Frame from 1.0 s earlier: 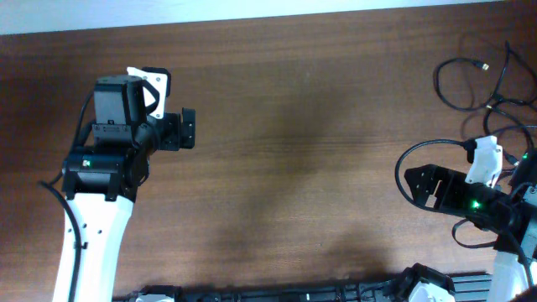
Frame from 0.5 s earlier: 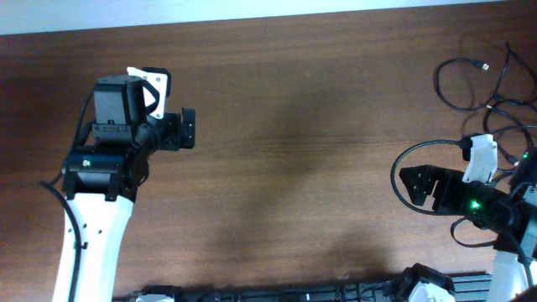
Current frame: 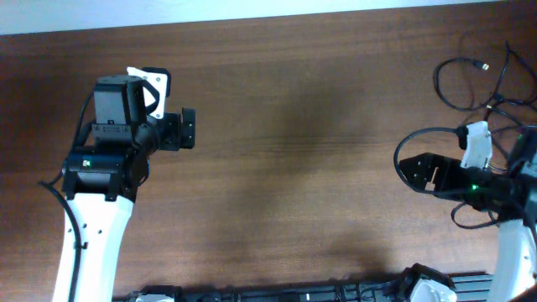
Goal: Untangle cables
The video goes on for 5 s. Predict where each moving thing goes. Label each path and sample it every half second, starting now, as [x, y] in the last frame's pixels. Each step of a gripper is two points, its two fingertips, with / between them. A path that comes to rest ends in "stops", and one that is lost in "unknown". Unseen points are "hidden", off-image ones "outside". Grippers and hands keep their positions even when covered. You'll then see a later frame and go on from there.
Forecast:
robot's right gripper: [400, 164]/[435, 171] [391, 146]/[429, 146] [387, 138]/[430, 135] [379, 159]/[420, 155] [383, 166]/[426, 162] [382, 165]/[425, 160] [382, 164]/[425, 158] [386, 159]/[432, 153] [382, 164]/[427, 157] stops

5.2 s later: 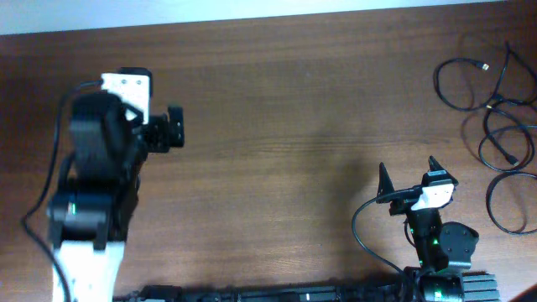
robot's left gripper: [121, 100]/[176, 103] [121, 141]/[176, 141] [140, 173]/[187, 172] [142, 178]/[188, 178] stops

